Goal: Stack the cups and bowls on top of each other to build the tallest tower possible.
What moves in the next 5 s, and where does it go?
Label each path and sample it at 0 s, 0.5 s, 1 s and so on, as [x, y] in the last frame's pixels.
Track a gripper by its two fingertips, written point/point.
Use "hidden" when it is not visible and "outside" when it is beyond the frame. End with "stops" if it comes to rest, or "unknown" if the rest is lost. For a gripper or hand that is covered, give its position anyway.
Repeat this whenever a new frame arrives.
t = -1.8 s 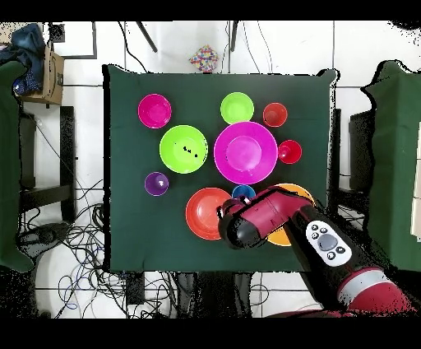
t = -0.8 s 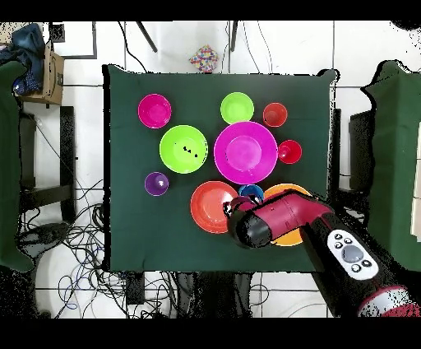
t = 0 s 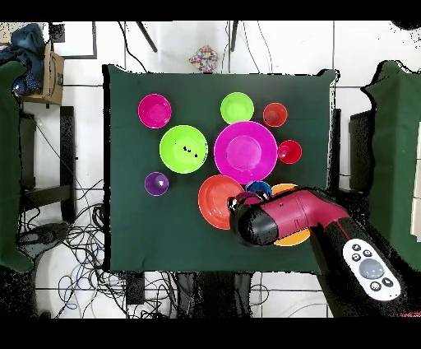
blue cup: [259, 192] [257, 192] [254, 196] [255, 193] [253, 189] [253, 190] [255, 189] [261, 187] [266, 186] [266, 182] [265, 181]
large magenta bowl: [246, 153] [246, 153] [247, 158] [255, 167] [255, 171] [255, 171] [256, 171] [258, 171] [262, 167] [262, 157] [263, 151]
large yellow-orange bowl: [285, 215] [285, 215] [285, 215] [286, 216] [287, 217] [287, 217] [287, 217] [290, 220] [293, 224] stops
crimson cup: [289, 152] [289, 152] [289, 152] [289, 152] [289, 152] [289, 152] [289, 152] [290, 152] [293, 149] [298, 146] [307, 144]
gripper: [245, 193]/[245, 193] [243, 193]/[243, 193] [241, 198]/[241, 198] [243, 195]/[243, 195] [234, 199]/[245, 194] [233, 201]/[244, 196] [240, 199]/[251, 195] [252, 193]/[262, 190] [256, 189]/[256, 189] [254, 187]/[254, 187] [254, 186]/[254, 186]

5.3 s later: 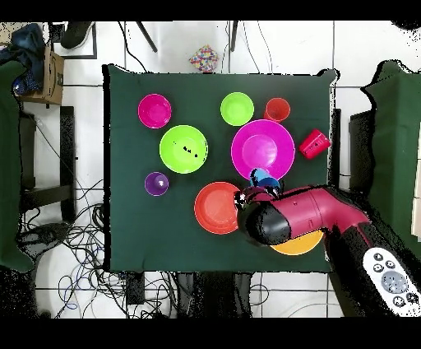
blue cup: [264, 182] [259, 184] [239, 190] [223, 190] [207, 192] [203, 199] [210, 206] [220, 213] [221, 221] stops
crimson cup: [314, 144] [320, 152] [328, 167] [330, 175] [328, 180] hidden hidden hidden hidden hidden hidden
gripper: [253, 188]/[253, 188] [246, 191]/[246, 191] [228, 198]/[228, 198] [205, 199]/[205, 199] [196, 203]/[196, 203] [192, 211]/[192, 211] [202, 214]/[202, 214] [209, 221]/[209, 221] [210, 230]/[210, 230] [209, 233]/[209, 233] [213, 234]/[213, 234]

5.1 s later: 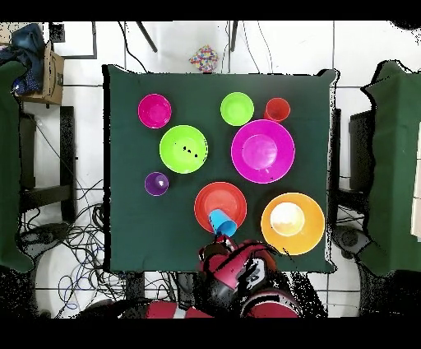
blue cup: [223, 223] [232, 217] [233, 214] [231, 216] [229, 212] [232, 209] [236, 204] [231, 199] [230, 196] [231, 193] [231, 192]
gripper: [214, 234]/[214, 234] [222, 227]/[222, 227] [217, 226]/[226, 221] [214, 226]/[225, 220] [213, 224]/[224, 218] [223, 222]/[235, 217] [233, 220]/[244, 216] [227, 217]/[238, 212] [224, 214]/[235, 208] [224, 205]/[236, 200] [221, 208]/[233, 204]

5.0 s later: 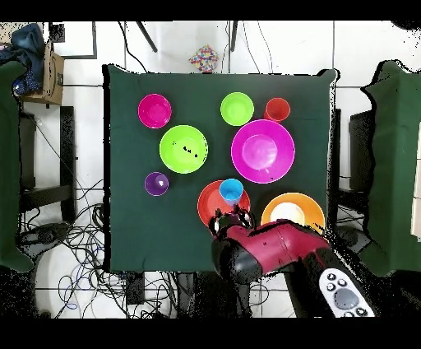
gripper: [220, 209]/[233, 205] [219, 215]/[233, 213] [214, 210]/[228, 207] [204, 200]/[216, 195] [205, 198]/[217, 192] [212, 198]/[224, 194] [217, 195]/[229, 191] [218, 191]/[231, 187] [219, 186]/[232, 183] [216, 183]/[228, 179] [218, 188]/[230, 184]

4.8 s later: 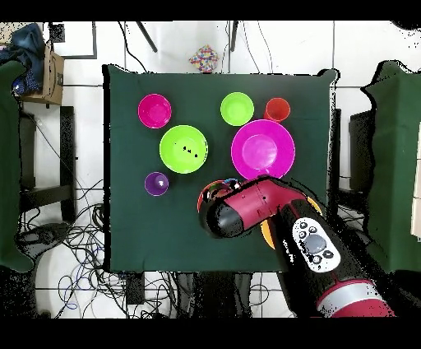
blue cup: [231, 192] [231, 192] [237, 188] [240, 189] [244, 195] [249, 206] [234, 205] [222, 208] [221, 212] [223, 214] [228, 209]
red-orange bowl: [224, 206] [224, 206] [234, 199] [234, 199] [234, 199] [234, 199] [234, 199] [234, 199] [226, 203] [226, 204] [226, 197]
gripper: [217, 185]/[229, 181] [220, 192]/[231, 187] [227, 191]/[227, 191] [228, 192]/[228, 192] [234, 196]/[234, 196] [236, 209]/[236, 209] [220, 208]/[220, 208] [210, 213]/[210, 213] [211, 219]/[211, 219] [214, 221]/[214, 221] [218, 217]/[218, 217]

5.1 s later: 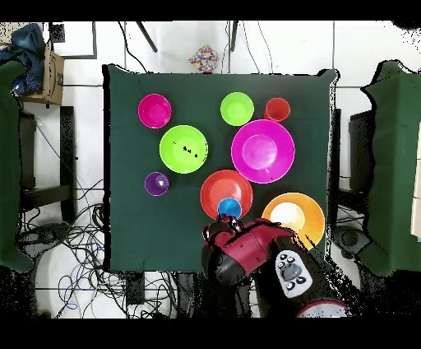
blue cup: [230, 208] [237, 204] [234, 201] [232, 201] [228, 204] stops
gripper: [219, 215]/[219, 215] [224, 207]/[224, 207] [222, 204]/[222, 204] [220, 204]/[220, 204] [213, 209]/[213, 209] [215, 212]/[215, 212] [217, 214]/[217, 214] [212, 217]/[223, 211] [213, 216]/[224, 211] [218, 206]/[230, 202] [217, 200]/[230, 195]

